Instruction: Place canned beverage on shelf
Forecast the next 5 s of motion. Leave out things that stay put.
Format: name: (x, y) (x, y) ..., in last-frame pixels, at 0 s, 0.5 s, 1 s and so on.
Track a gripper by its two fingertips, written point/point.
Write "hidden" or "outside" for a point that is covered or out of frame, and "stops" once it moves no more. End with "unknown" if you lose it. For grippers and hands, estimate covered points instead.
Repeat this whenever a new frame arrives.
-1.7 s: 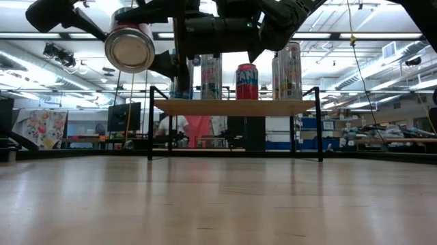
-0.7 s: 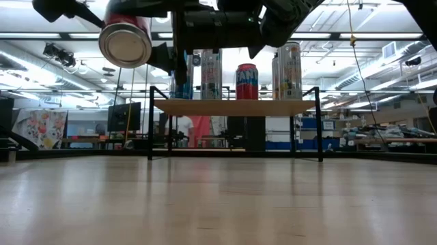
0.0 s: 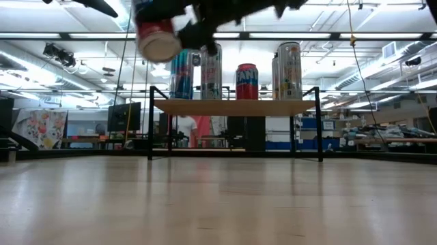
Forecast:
red Fanta can: (155, 26) (208, 11) (239, 1) hidden (287, 11) (283, 35) (283, 33) (286, 19) (288, 5) (262, 6) (229, 11)
robot's left gripper: outside/(119, 17) outside/(118, 10) outside/(114, 12) outside/(114, 12) outside/(114, 12) outside/(114, 12) outside/(114, 12) outside/(115, 12) outside/(115, 12) outside/(115, 12) (121, 6)/(106, 15)
robot's right gripper: (141, 19)/(158, 44) outside/(215, 6) outside outside outside/(286, 1) (266, 39)/(292, 44) (266, 39)/(291, 43) (281, 10)/(303, 14) outside outside (217, 9)/(236, 20)

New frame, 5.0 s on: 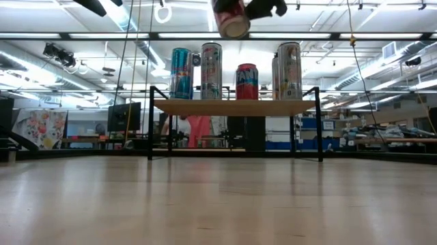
red Fanta can: (229, 11) (233, 9) (237, 7) hidden hidden (291, 3) (279, 19) (266, 38) (264, 61) (258, 68) (257, 66)
robot's right gripper: (217, 9)/(236, 20) (224, 10)/(243, 18) (229, 18)/(245, 26) outside outside outside (268, 16)/(279, 30) (249, 43)/(265, 51) (251, 65)/(267, 71) (244, 71)/(262, 75) (244, 72)/(263, 75)

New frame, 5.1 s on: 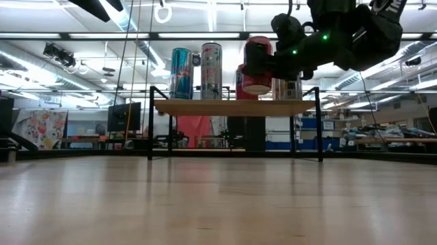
red Fanta can: (257, 65) (255, 70) (252, 75) stops
robot's right gripper: (243, 71)/(263, 74) (239, 72)/(259, 75) (238, 81)/(258, 85) (237, 82)/(257, 85) (236, 82)/(259, 84) (237, 76)/(261, 78) (242, 72)/(266, 70) (243, 67)/(269, 66) (250, 65)/(273, 64) (248, 62)/(263, 63) (254, 65)/(258, 65)

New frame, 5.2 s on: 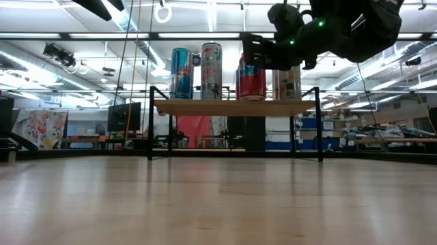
robot's left gripper: (123, 10)/(111, 20) (123, 10)/(111, 20) (123, 10)/(111, 20) (116, 13)/(105, 19) (84, 2)/outside (64, 20)/outside outside outside outside outside outside
robot's right gripper: (255, 66)/(255, 66) (257, 70)/(257, 70) (261, 73)/(261, 73) (269, 60)/(270, 60) (315, 16)/(315, 16) outside outside outside outside outside outside

